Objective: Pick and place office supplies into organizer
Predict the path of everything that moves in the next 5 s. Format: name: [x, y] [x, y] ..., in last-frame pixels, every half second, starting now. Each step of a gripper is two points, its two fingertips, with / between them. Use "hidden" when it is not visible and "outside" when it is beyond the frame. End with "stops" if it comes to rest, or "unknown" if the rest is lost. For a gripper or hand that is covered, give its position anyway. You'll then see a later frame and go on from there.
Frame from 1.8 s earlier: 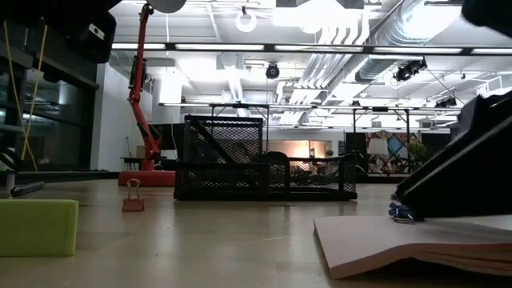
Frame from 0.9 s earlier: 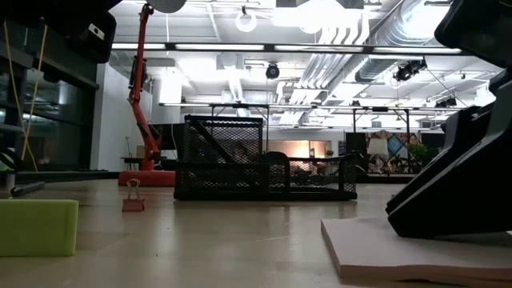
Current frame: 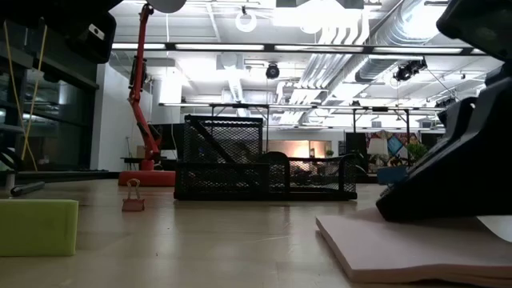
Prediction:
blue binder clip: [393, 179] [375, 151] [342, 144] [326, 146] [319, 155] [310, 159] hidden hidden hidden hidden [216, 187]
pink sticky note pad: [428, 246] [408, 228] [365, 216] [341, 213] [343, 220] [344, 226] stops
robot's right gripper: [374, 205]/[373, 204] [356, 175]/[356, 174] [319, 170]/[319, 170] [311, 167]/[312, 167] [311, 167]/[313, 167] [312, 169]/[312, 168] [254, 147]/[255, 147] [222, 148]/[222, 148] [220, 150]/[220, 150] [218, 150]/[225, 151] [216, 149]/[228, 151]

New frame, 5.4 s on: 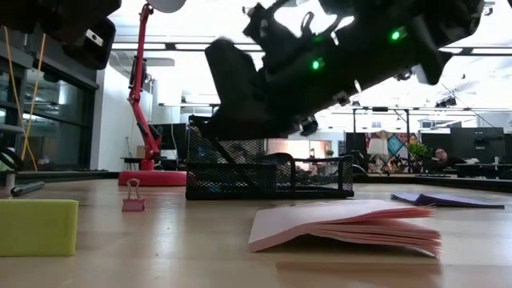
robot's left gripper: outside [115, 16]/outside [134, 86]/[117, 77] [155, 123]/[140, 119] [147, 138]/[132, 136] [145, 157]/[128, 156] [142, 161]/[125, 160] [144, 160]/[128, 160] [157, 171]/[141, 173] [151, 185]/[134, 191] [147, 188]/[134, 192]
robot's right gripper: [205, 132]/[217, 134] [229, 106]/[241, 106] [330, 39]/[336, 45] [340, 49]/[345, 53] [340, 52]/[345, 56] [338, 57]/[343, 61] [338, 58]/[343, 62] [337, 59]/[343, 62] [338, 60]/[343, 64] [339, 66]/[344, 69] [338, 66]/[343, 69]

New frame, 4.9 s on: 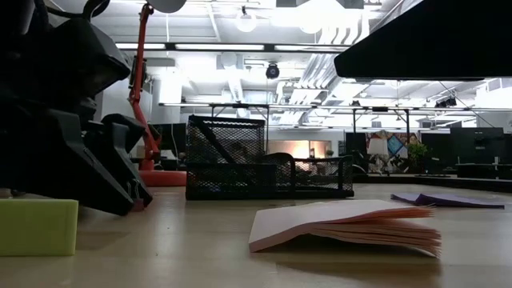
robot's left gripper: [149, 188]/[133, 193] [142, 190]/[141, 190] [175, 153]/[173, 153] [226, 112]/[227, 111] [240, 139]/[242, 139] [238, 143]/[239, 143] [239, 130]/[240, 129] [170, 98]/[162, 91] [89, 111]/outside [85, 131]/outside [46, 132]/outside
robot's right gripper: [338, 66]/[343, 69] [338, 66]/[343, 69] [331, 71]/[336, 74] [324, 77]/[331, 80] [324, 78]/[330, 81] [324, 78]/[330, 81] [325, 80]/[331, 83] [327, 89]/[333, 91] [313, 101]/[320, 102] stops

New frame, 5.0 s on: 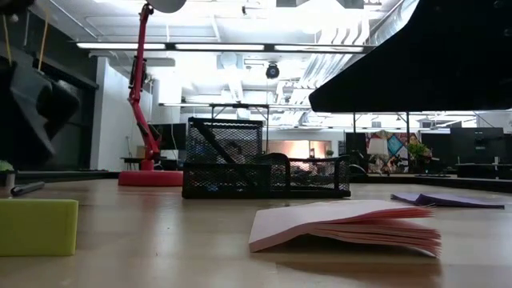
neon yellow eraser: [29, 228] [29, 228] [38, 222] [78, 212] [96, 222] [96, 222] [96, 222] [98, 221] [105, 218] [113, 215] [120, 211]
robot's left gripper: [46, 132]/outside [62, 193]/outside [57, 201]/[13, 206] [110, 134]/[98, 132] [142, 94]/[134, 90] [126, 135]/[115, 132] [121, 175]/[84, 178] [128, 209]/[108, 224] [125, 209]/[122, 211] [133, 192]/[131, 194] [139, 171]/[137, 172]
robot's right gripper: [313, 102]/[320, 103] [311, 105]/[318, 106] [312, 109]/[319, 110] [312, 109]/[319, 109] [312, 110]/[319, 110] [311, 111]/[318, 112] [306, 116]/[314, 116] [305, 119]/[312, 119] stops

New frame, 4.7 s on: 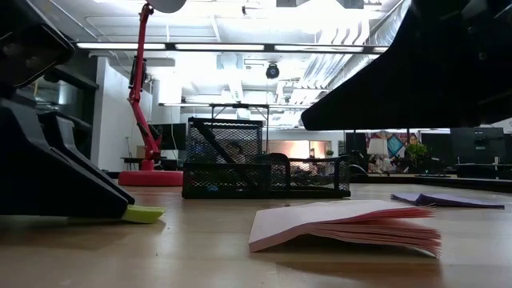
neon yellow eraser: [116, 214] [123, 210] [130, 206] stops
robot's left gripper: [132, 187]/[129, 189] [142, 161]/[142, 161] [145, 162]/[145, 162] [143, 163]/[143, 164] [145, 161]/[144, 161] [147, 158]/[146, 158] [133, 112]/[130, 110] [130, 145]/[111, 142] [125, 163]/[106, 168] [134, 185]/[121, 194] [135, 185]/[123, 193]
robot's right gripper: [305, 120]/[313, 120] [306, 122]/[313, 121] [306, 122]/[313, 122] [306, 122]/[313, 122] [306, 122]/[313, 122] [306, 122]/[313, 122] [307, 125]/[313, 125] [302, 136]/[309, 135] stops

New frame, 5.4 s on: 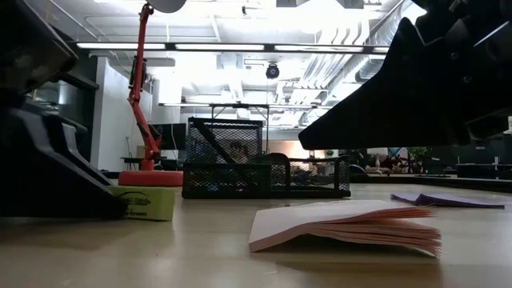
pink sticky note pad: [344, 226] [344, 226] [344, 226] [344, 226] [344, 226] [344, 226] [344, 226] [344, 226] [344, 226] [346, 227] [325, 222]
neon yellow eraser: [133, 203] [176, 178] [216, 166] [210, 114] [221, 144] hidden hidden hidden hidden hidden hidden
robot's left gripper: [137, 187]/[134, 189] [164, 164]/[164, 165] [209, 153]/[210, 153] [204, 105]/[204, 106] [213, 134]/[214, 135] [209, 140]/[215, 142] [186, 76]/[188, 67] [107, 31]/[77, 4] [100, 8]/outside [95, 12]/outside [95, 13]/outside
robot's right gripper: [302, 139]/[310, 138] [303, 139]/[310, 138] [303, 140]/[310, 138] [307, 147]/[314, 145] [306, 147]/[314, 145] [307, 147]/[314, 145] [307, 148]/[315, 146] [273, 171]/[283, 176] [300, 195]/[284, 179] [317, 244]/[304, 201] [298, 253]/[297, 225]

